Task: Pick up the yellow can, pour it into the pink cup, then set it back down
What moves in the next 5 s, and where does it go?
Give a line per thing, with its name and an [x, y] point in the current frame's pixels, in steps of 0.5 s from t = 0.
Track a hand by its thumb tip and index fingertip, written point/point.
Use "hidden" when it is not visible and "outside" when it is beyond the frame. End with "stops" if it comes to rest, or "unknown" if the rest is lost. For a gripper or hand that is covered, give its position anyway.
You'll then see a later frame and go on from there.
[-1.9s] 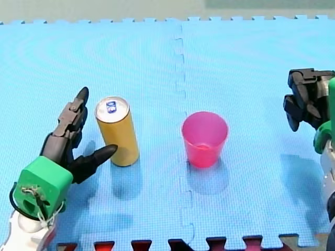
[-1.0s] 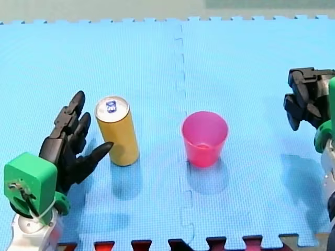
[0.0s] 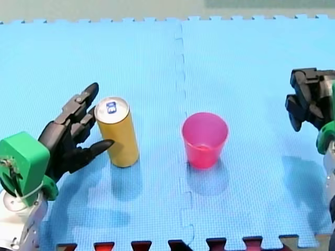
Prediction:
yellow can: [118, 132] [118, 132] [118, 132] [122, 131] [127, 133] [128, 132] [126, 127] [120, 124] [122, 107] [124, 100] [125, 86]
left robot hand: [114, 142]/[96, 84] [117, 144]/[102, 86] [127, 147]/[113, 89] [135, 148]/[119, 88] [141, 145]/[127, 90] [140, 137]/[127, 90] [139, 127]/[126, 89] [133, 126]/[121, 86] [137, 114]/[124, 68] [142, 110]/[129, 62] [148, 99]/[134, 50]
right robot hand: [297, 130]/[321, 117] [299, 129]/[323, 116] [299, 129]/[323, 116] [299, 130]/[324, 117] [299, 130]/[324, 117] [299, 131]/[324, 118] [298, 130]/[323, 118] [297, 130]/[321, 118] [294, 131]/[318, 118] [292, 131]/[316, 119] [290, 132]/[314, 119]

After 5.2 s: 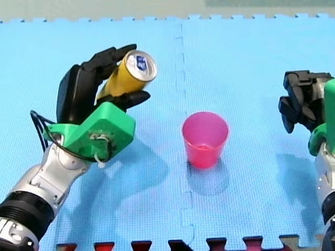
yellow can: [126, 81] [139, 76] [160, 80] [163, 83] [159, 85] [158, 86] [161, 81] [161, 79] [158, 78] [149, 76] [132, 72]
left robot hand: [150, 95]/[136, 45] [163, 92]/[152, 41] [181, 101]/[177, 47] [181, 108]/[182, 54] [174, 109]/[180, 57] [172, 110]/[180, 58] [178, 106]/[187, 53] [178, 105]/[189, 53] [175, 104]/[187, 53] [167, 99]/[173, 47] [154, 90]/[142, 35]

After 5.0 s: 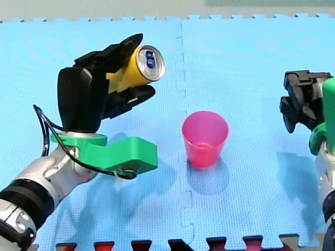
yellow can: [132, 72] [128, 84] [128, 97] [124, 109] [121, 114] [120, 117] [118, 127] [119, 136] [121, 137] [126, 138] [122, 133]
left robot hand: [154, 90]/[142, 35] [150, 100]/[135, 47] [149, 109]/[131, 60] [141, 116]/[122, 69] [137, 120]/[118, 73] [136, 123]/[118, 76] [132, 129]/[112, 87] [131, 134]/[110, 95] [135, 138]/[114, 97] [144, 148]/[122, 99] [139, 150]/[111, 92]
right robot hand: [291, 132]/[314, 119] [291, 132]/[315, 119] [292, 133]/[315, 120] [294, 133]/[318, 120] [294, 132]/[318, 119] [295, 132]/[319, 119] [298, 131]/[322, 118] [302, 131]/[326, 117] stops

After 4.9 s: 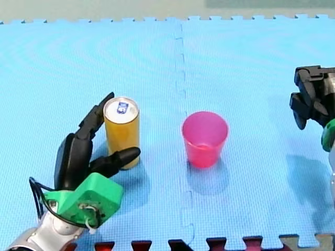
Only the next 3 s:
left robot hand: [140, 150]/[113, 93] [137, 148]/[103, 86] [128, 142]/[90, 79] [121, 141]/[83, 77] [115, 148]/[80, 82] [113, 150]/[81, 84] [113, 151]/[83, 86]

